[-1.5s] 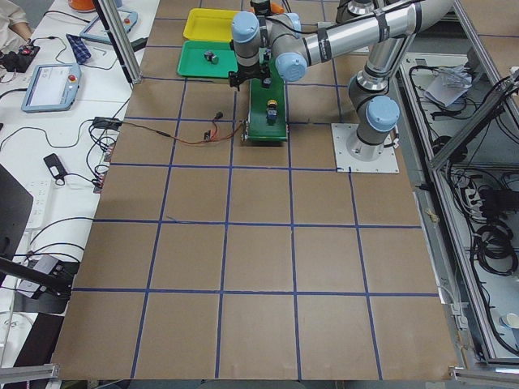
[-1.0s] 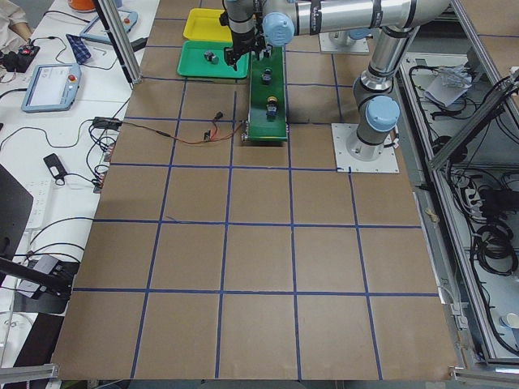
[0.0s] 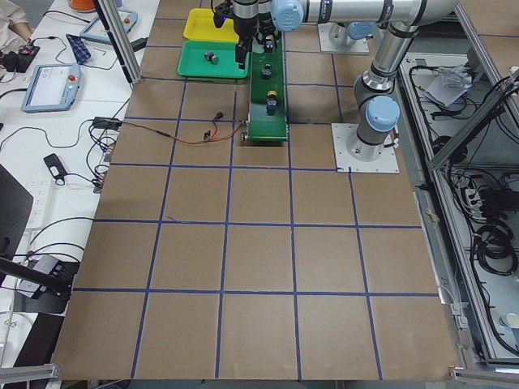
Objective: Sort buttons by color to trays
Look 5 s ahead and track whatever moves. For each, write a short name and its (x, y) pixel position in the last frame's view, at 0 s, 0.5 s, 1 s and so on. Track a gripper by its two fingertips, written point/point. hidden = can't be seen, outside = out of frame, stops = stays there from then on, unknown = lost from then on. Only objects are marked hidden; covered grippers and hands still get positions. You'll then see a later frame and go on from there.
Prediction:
yellow push button: (272, 100) (272, 98) (272, 95) (272, 92) (272, 88) (272, 84) (272, 81) (272, 78) (272, 75) (272, 72) (271, 70)
green push button: (266, 71) (266, 68) (266, 66) (266, 63) (266, 60) (266, 58) (266, 56) (266, 53) (266, 50) stops
yellow push button: (268, 43) hidden hidden (227, 21) (228, 25) (228, 29) stops
robot's left gripper: (242, 69)/(249, 53) (237, 65)/(237, 48) stops
robot's right gripper: (265, 52)/(277, 48) (261, 43)/(267, 42) (242, 27)/(248, 25) (225, 26)/(230, 25) (222, 30)/(231, 27) (224, 26)/(239, 21) (245, 26)/(261, 20) (257, 24)/(275, 20) (255, 27)/(272, 25) (253, 35)/(270, 32) (252, 41)/(269, 37)

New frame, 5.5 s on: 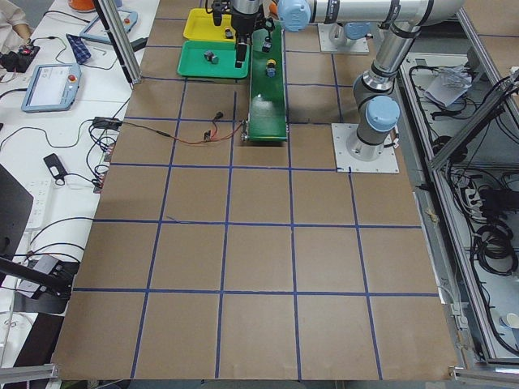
yellow push button: (271, 67) (271, 64) (271, 61) (271, 58) (271, 56) (271, 54) (271, 52) (271, 49) (271, 46) (271, 44) (271, 41)
green push button: (266, 45) (266, 43) (266, 40) hidden hidden hidden (230, 47) (229, 51) (229, 55) stops
robot's right gripper: (252, 45)/(269, 41) (254, 42)/(271, 38) (259, 40)/(275, 35) (261, 42)/(276, 36) (259, 40)/(267, 38) (239, 36)/(247, 35) (226, 53)/(235, 53) (223, 46)/(240, 45) (247, 36)/(264, 33) (255, 39)/(272, 36) (256, 43)/(273, 39)

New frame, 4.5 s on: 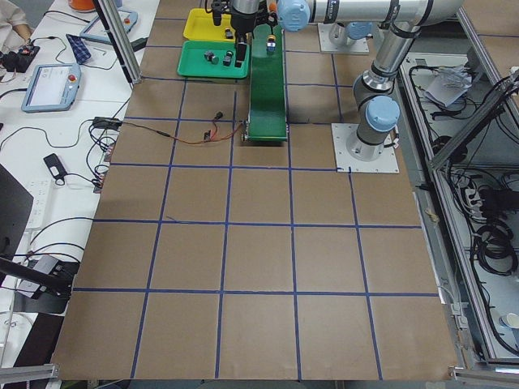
yellow push button: (271, 44) (271, 41) (270, 39) (270, 37) (263, 31) (256, 26) hidden hidden hidden (213, 27) (213, 27)
robot's right gripper: (255, 40)/(272, 36) (256, 43)/(273, 39) (259, 44)/(276, 40) (264, 44)/(276, 39) (263, 40)/(270, 37) (249, 29)/(256, 27) (227, 20)/(234, 18) (216, 18)/(230, 14) outside outside outside

